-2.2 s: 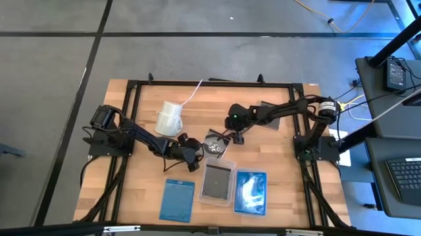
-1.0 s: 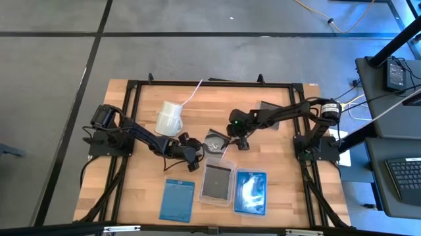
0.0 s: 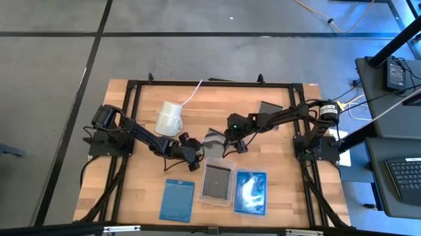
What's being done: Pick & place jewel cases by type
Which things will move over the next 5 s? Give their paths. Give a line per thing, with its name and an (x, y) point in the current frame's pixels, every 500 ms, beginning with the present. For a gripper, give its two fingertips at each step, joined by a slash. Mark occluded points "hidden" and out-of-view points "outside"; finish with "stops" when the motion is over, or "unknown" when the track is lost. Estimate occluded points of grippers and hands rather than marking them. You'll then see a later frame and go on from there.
robot's right gripper: (228, 147)/(226, 139) (228, 149)/(225, 141) (229, 150)/(226, 141) (228, 150)/(225, 141) (227, 150)/(224, 141) (227, 150)/(224, 141) (222, 155)/(217, 146) (218, 156)/(215, 147) (218, 153)/(216, 147) stops

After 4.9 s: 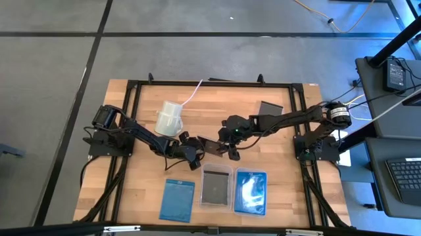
black CD jewel case: (210, 146) (211, 146) (211, 146) (212, 147) (214, 147) (217, 159) (217, 172) (216, 181) (215, 186) stops
robot's left gripper: (200, 146)/(203, 153) (199, 146)/(202, 153) (199, 146)/(202, 153) (200, 147)/(202, 155) (194, 140)/(197, 149) (188, 137)/(191, 145) stops
robot's right gripper: (217, 151)/(216, 146) (217, 149)/(217, 143) (219, 147)/(218, 145) (221, 146)/(220, 145) (222, 144)/(222, 143) (226, 153)/(225, 152) (225, 169)/(225, 168) (225, 180)/(225, 179) (226, 183)/(226, 180) (227, 180)/(227, 174) (250, 142)/(252, 136)

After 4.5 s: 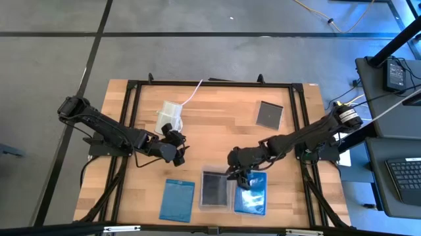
black CD jewel case: (269, 115) (269, 115) (269, 115) (269, 115) (264, 117) (248, 125) (235, 131) (230, 132) stops
robot's left gripper: (186, 138)/(190, 146) (187, 138)/(190, 146) (188, 137)/(191, 145) (188, 136)/(191, 143) (187, 136)/(191, 143) (187, 136)/(191, 143) (190, 134)/(193, 142) (197, 132)/(201, 139) (205, 132)/(208, 139) (208, 133)/(210, 140) (209, 135)/(211, 142)
robot's right gripper: (227, 180)/(227, 174) (250, 142)/(252, 136) (259, 122)/(263, 119) (257, 125)/(260, 122) (250, 126)/(253, 123) (235, 138)/(237, 135) (218, 143)/(220, 140) (225, 133)/(226, 128) (245, 125)/(244, 120) (247, 125)/(246, 120) (248, 123)/(248, 114)

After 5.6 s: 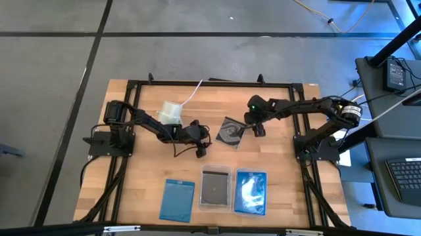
robot's right gripper: (249, 127)/(248, 119) (247, 130)/(246, 122) (245, 135)/(244, 127) (245, 137)/(244, 130) (245, 142)/(245, 136) (239, 139)/(242, 135) (239, 139)/(240, 135) (238, 138)/(240, 133) (237, 136)/(239, 132) stops

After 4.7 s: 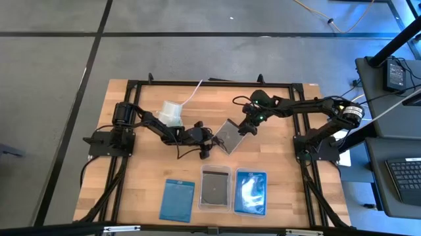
black CD jewel case: (229, 136) (228, 136) (225, 141) (222, 144) (220, 143) (217, 142) (216, 142) (215, 142) (235, 144) (243, 143) (243, 143)
robot's right gripper: (237, 135)/(237, 131) (237, 136)/(236, 132) (237, 144)/(233, 139) (233, 151)/(227, 144) (225, 143)/(222, 134) (223, 139)/(221, 129) (221, 137)/(222, 130) (222, 144)/(223, 138) (224, 143)/(226, 138) (241, 139)/(245, 133) (259, 140)/(261, 133)

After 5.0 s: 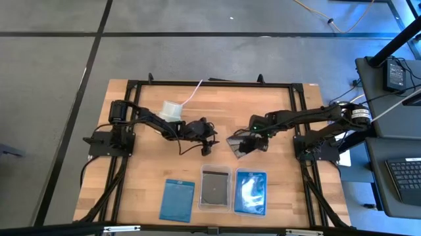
robot's left gripper: (218, 134)/(219, 142) (224, 136)/(224, 143) (225, 137)/(225, 145) (224, 137)/(225, 145) (224, 137)/(225, 145) (225, 137)/(225, 145) (224, 138)/(224, 146) (226, 138)/(225, 146) (227, 139)/(226, 146) (228, 137)/(227, 145) (229, 134)/(228, 142)
robot's right gripper: (259, 140)/(261, 133) (258, 147)/(260, 139) (258, 148)/(260, 140) (259, 150)/(260, 141) (259, 150)/(261, 142) (257, 149)/(258, 140) (255, 147)/(256, 139) stops

